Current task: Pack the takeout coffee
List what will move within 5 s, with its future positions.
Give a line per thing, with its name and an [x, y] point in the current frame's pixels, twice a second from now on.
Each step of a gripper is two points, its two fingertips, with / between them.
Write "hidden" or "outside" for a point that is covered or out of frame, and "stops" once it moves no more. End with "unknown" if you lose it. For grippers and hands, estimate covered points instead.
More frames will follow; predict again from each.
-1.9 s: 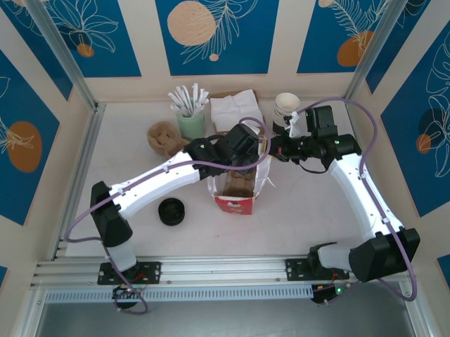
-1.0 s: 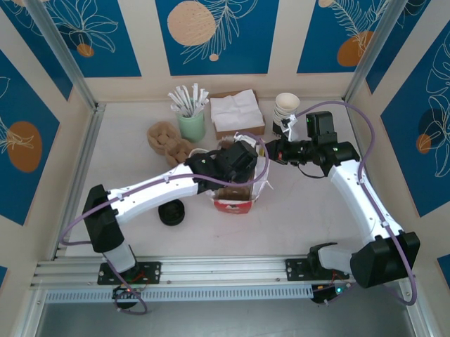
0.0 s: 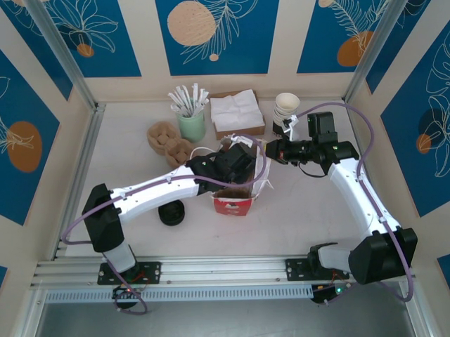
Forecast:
robot's left gripper: [228, 157]/[244, 164] [229, 156]/[245, 163] [231, 159]/[246, 165] [233, 161]/[248, 167] [235, 162]/[249, 168] [236, 161]/[250, 166] [236, 162]/[250, 167] [236, 162]/[250, 167] [231, 160]/[251, 167] [231, 160]/[253, 168] [231, 157]/[255, 166]

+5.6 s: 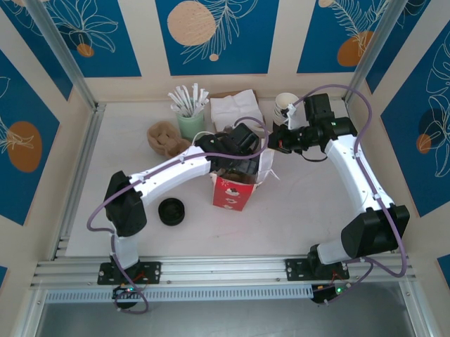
red and white paper bag: [240, 170] [244, 169] [246, 167] [246, 166] [247, 164] [246, 162] [243, 163] [238, 163] [234, 164] [232, 164] [237, 164]
green coffee cup with black lid: [238, 168] [241, 166] [243, 163] [244, 159] [246, 155] [245, 150] [242, 153] [238, 156] [238, 158] stops
brown pulp cup carrier: [236, 177] [239, 176] [241, 174] [243, 173] [244, 172] [244, 170] [241, 172] [237, 174] hidden hidden hidden
robot's left gripper: [227, 154]/[251, 163] [231, 154]/[255, 161] [238, 153]/[262, 160] [245, 150]/[267, 157] [230, 128]/[254, 135] [182, 108]/[209, 107] [180, 107]/[206, 106] [159, 96]/[182, 90] [149, 92]/[170, 85] [168, 91]/[181, 88] [176, 103]/[189, 101]
robot's right gripper: [266, 145]/[266, 145] [269, 147]/[270, 147] [270, 143]/[270, 143] [270, 142]/[270, 142] [270, 140]/[270, 140] [267, 141]/[267, 141] [263, 140]/[264, 140] [259, 139]/[260, 139] [253, 140]/[254, 140] [251, 133]/[255, 135] [252, 129]/[256, 131]

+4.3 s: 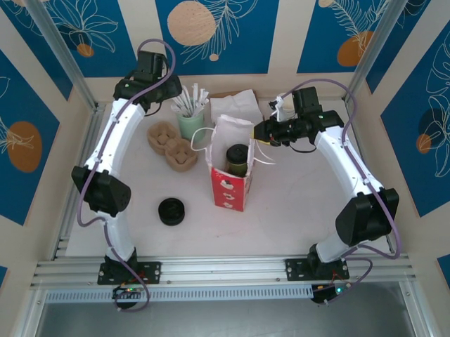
white wrapped straw: [181, 107] [181, 107] [181, 107] [181, 107] [181, 107] [181, 107] [183, 107] [182, 102] [193, 103] [205, 105] hidden
robot's left gripper: [162, 90]/[175, 86] [175, 102]/[188, 100] [178, 104]/[190, 103] [180, 108]/[192, 108] [180, 107]/[192, 107] [184, 109]/[188, 109] [185, 104]/[185, 104] [175, 92]/[175, 92] [170, 85]/[170, 85] [209, 110]/[209, 110] [220, 146]/[220, 146]
robot's right gripper: [251, 136]/[255, 138] [251, 130]/[255, 131] [252, 129]/[257, 131] [254, 128]/[258, 130] [254, 128]/[259, 130] [256, 127]/[260, 129] [257, 127]/[261, 129] [258, 127]/[262, 129] [262, 127]/[267, 129] [266, 129]/[272, 132] [265, 132]/[272, 135]

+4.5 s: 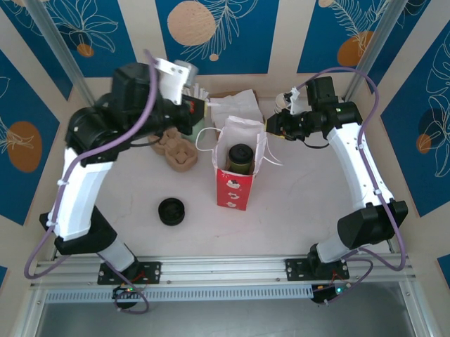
red and white paper bag: [238, 164] [238, 164] [238, 164] [238, 164] [238, 164] [236, 164] [230, 164] [223, 163] [214, 165] [207, 166] [207, 166]
green coffee cup with black lid: [240, 159] [240, 159] [240, 159] [240, 159] [240, 159] [240, 160] [234, 159] [224, 158] [217, 161] [212, 163] [212, 163]
robot's left gripper: [204, 104]/[204, 104] [219, 143]/[219, 143] [214, 153]/[228, 163] [203, 132]/[224, 136] [211, 134]/[226, 137] [215, 136]/[218, 136] [209, 137]/[210, 137] [202, 138]/[203, 138] [186, 142]/[189, 142] [182, 127]/[200, 128] [157, 129]/[178, 129]
robot's right gripper: [266, 129]/[271, 132] [266, 132]/[272, 135] [261, 136]/[269, 139] [270, 128]/[278, 131] [272, 113]/[280, 117] [272, 111]/[280, 115] [268, 108]/[276, 111] [254, 104]/[261, 107] [245, 104]/[253, 107] [237, 108]/[249, 110] [229, 116]/[241, 116]

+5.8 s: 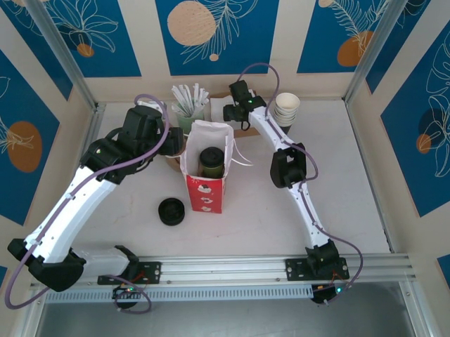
white paper napkin: [236, 110] [235, 110] [235, 110] [234, 103] [233, 93] [231, 70] [215, 81] [201, 119] [201, 141] [205, 145] [206, 145]
robot's left gripper: [155, 132]/[176, 133] [154, 134]/[176, 135] [152, 137]/[174, 138] [152, 139]/[174, 140] [151, 140]/[173, 141] [155, 144]/[177, 145] [161, 140]/[185, 142] [164, 147]/[185, 148] [168, 153]/[185, 154] stops
robot's right gripper: [229, 115]/[244, 114] [230, 119]/[244, 118] [233, 118]/[241, 118] [234, 115]/[238, 115] [235, 105]/[236, 105] [238, 69]/[238, 69] [230, 84]/[231, 84] [206, 125]/[207, 125] [208, 146]/[208, 146] [213, 155]/[213, 155] [212, 158]/[215, 159]

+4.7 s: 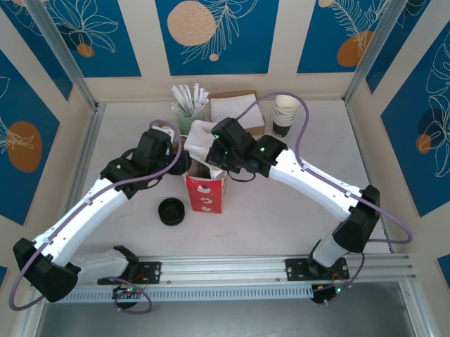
white paper napkin: [206, 145] [205, 144] [205, 143] [202, 154] [205, 157] stops
robot's left gripper: [170, 156]/[186, 156] [167, 156]/[184, 157] [164, 152]/[182, 153] [155, 150]/[175, 151] [155, 151]/[174, 152] [155, 151]/[175, 152] [156, 154]/[175, 155] [152, 148]/[175, 149] [120, 148]/[148, 146] [117, 172]/[142, 168] [128, 168]/[152, 166]
robot's right gripper: [213, 157]/[213, 157] [206, 152]/[217, 155] [205, 147]/[214, 150] [205, 154]/[214, 155] [197, 142]/[211, 143] [198, 141]/[207, 143] [200, 153]/[207, 154] [198, 127]/[208, 128] [268, 131]/[290, 134] [294, 157]/[318, 162] [286, 160]/[309, 161]

